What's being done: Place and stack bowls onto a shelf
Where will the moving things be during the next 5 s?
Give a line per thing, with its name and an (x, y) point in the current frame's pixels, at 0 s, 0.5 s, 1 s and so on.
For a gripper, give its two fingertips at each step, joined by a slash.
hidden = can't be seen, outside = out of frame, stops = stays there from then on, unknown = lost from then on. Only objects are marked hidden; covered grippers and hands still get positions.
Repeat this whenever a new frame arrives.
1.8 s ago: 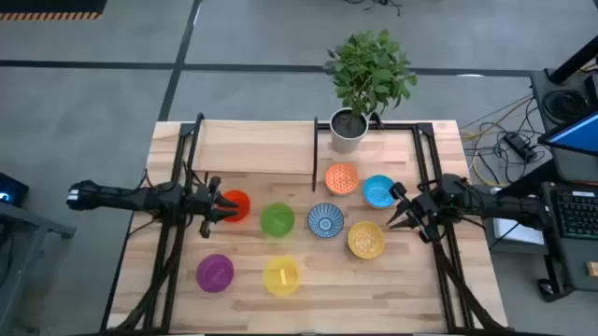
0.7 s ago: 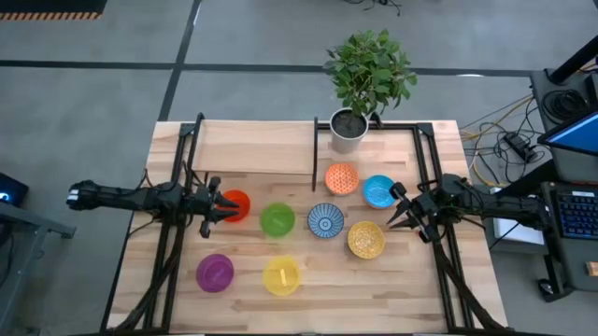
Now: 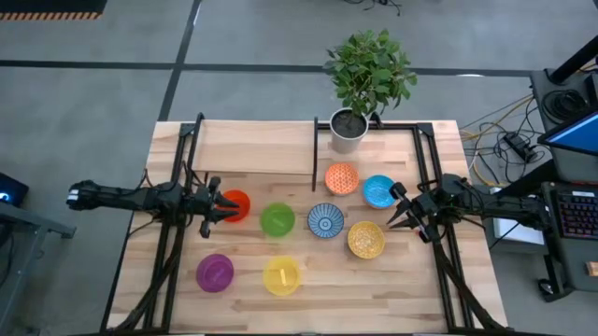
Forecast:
robot's left gripper: (240, 207)/(239, 212) (240, 207)/(239, 212) (240, 206)/(239, 211) (212, 183)/(210, 188) (203, 179)/(200, 184) (210, 174)/(206, 179) (239, 197)/(242, 199) (231, 218)/(235, 221) (237, 214)/(245, 223) (239, 215)/(245, 224) (242, 220)/(243, 221)
robot's right gripper: (388, 228)/(386, 226) (388, 228)/(386, 226) (388, 229)/(386, 226) (384, 209)/(383, 207) (382, 201)/(381, 199) (384, 189)/(383, 187) (375, 191)/(375, 189) (380, 184)/(379, 181) (383, 181)/(382, 178) (380, 183)/(380, 181) (378, 185)/(378, 183)

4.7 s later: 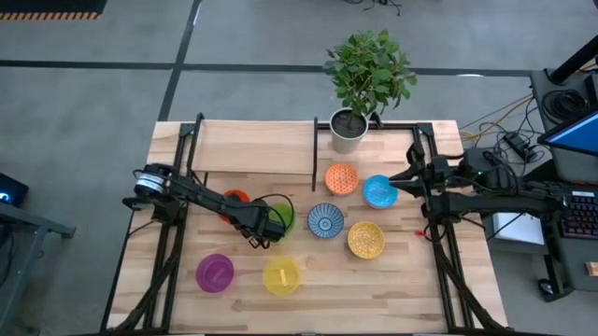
red-orange plastic bowl: (233, 205) (231, 209) (230, 212) (243, 174) (224, 144) (219, 142) (220, 143) (222, 141) (222, 139) (220, 134) (220, 134)
robot's left gripper: (240, 216)/(245, 223) (241, 225)/(242, 225) (232, 237)/(232, 237) (252, 195)/(252, 195) (230, 156)/(230, 156) (229, 156)/(229, 156) (229, 153)/(230, 155) (230, 155)/(231, 160) (223, 159)/(225, 163) (237, 161)/(239, 165) (268, 212)/(267, 217)
robot's right gripper: (378, 185)/(378, 182) (378, 185)/(378, 183) (377, 186)/(377, 183) (374, 186)/(373, 184) (374, 186)/(373, 184) (374, 186)/(373, 184) (374, 186)/(373, 184) (374, 186)/(373, 184) (374, 186)/(373, 184) (374, 186)/(373, 183) (354, 186)/(354, 184)

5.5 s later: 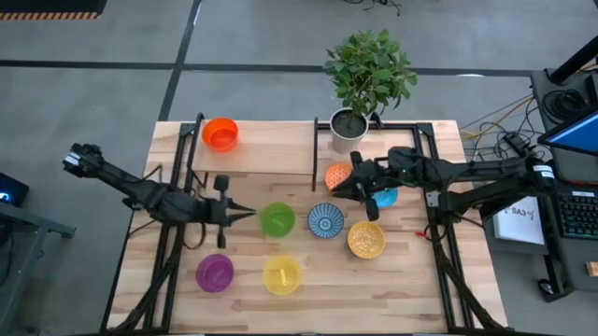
blue striped ceramic bowl: (325, 220) (325, 220) (325, 220) (325, 220) (325, 220) hidden hidden hidden (325, 220) (326, 220) (315, 211)
robot's left gripper: (254, 210)/(254, 211) (234, 193)/(234, 193) stops
robot's right gripper: (331, 194)/(331, 191) (323, 216)/(322, 214) (327, 234)/(327, 232) (325, 240)/(325, 238) (312, 240)/(312, 238) (298, 246)/(297, 243) (310, 240)/(310, 237) (314, 246)/(313, 236) (321, 246)/(320, 236) (324, 240)/(324, 239) (319, 248)/(319, 248)

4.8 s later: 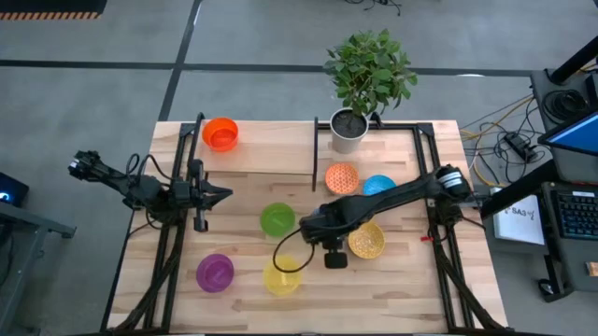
blue striped ceramic bowl: (328, 219) (296, 199) (281, 162) (279, 141) stops
robot's left gripper: (232, 191)/(232, 191) (232, 191)/(232, 191) (232, 191)/(232, 191) (232, 191)/(232, 191) (232, 191)/(232, 191) (232, 191)/(232, 191) (232, 191)/(232, 191) (232, 191)/(232, 191) (235, 184)/(235, 184) (249, 179)/(249, 179) (258, 163)/(258, 163)
robot's right gripper: (324, 247)/(324, 247) (298, 241)/(298, 241) (279, 172)/(279, 172) (277, 159)/(277, 159) (277, 159)/(277, 158) (278, 156)/(278, 151) (280, 158)/(279, 150) (285, 163)/(285, 156) (299, 196)/(298, 193) (315, 214)/(315, 213) (327, 206)/(327, 204)

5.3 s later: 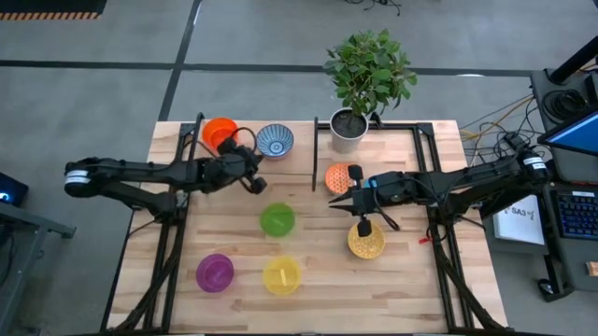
green plastic bowl: (278, 219) (278, 219) (278, 219) (277, 219) (276, 220) (257, 198) (239, 175) (213, 129) (214, 123) stops
robot's left gripper: (263, 156)/(263, 156) (270, 175)/(270, 175) (273, 235)/(273, 235) (271, 232)/(272, 240) (272, 232)/(272, 241) (272, 241)/(272, 241) (244, 192)/(244, 192) (218, 139)/(218, 139) (225, 139)/(225, 139) (227, 138)/(227, 138) (227, 135)/(227, 135)

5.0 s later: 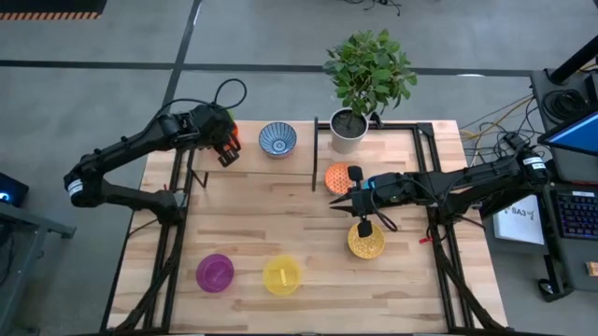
robot's left gripper: (227, 135)/(227, 135) (226, 133)/(229, 138) (223, 130)/(228, 138) (226, 128)/(227, 129) (225, 135)/(225, 135) (242, 157)/(242, 157) (251, 201)/(251, 201) (243, 212)/(243, 212) (246, 212)/(246, 212) (247, 209)/(247, 209) (247, 208)/(247, 208)
robot's right gripper: (329, 207)/(329, 205) (329, 207)/(329, 205) (329, 207)/(329, 205) (329, 207)/(329, 205) (329, 207)/(328, 205) (328, 202)/(328, 200) (325, 202)/(325, 200) (340, 228)/(341, 227) (349, 245)/(357, 237) (342, 249)/(350, 241) (343, 251)/(343, 251)

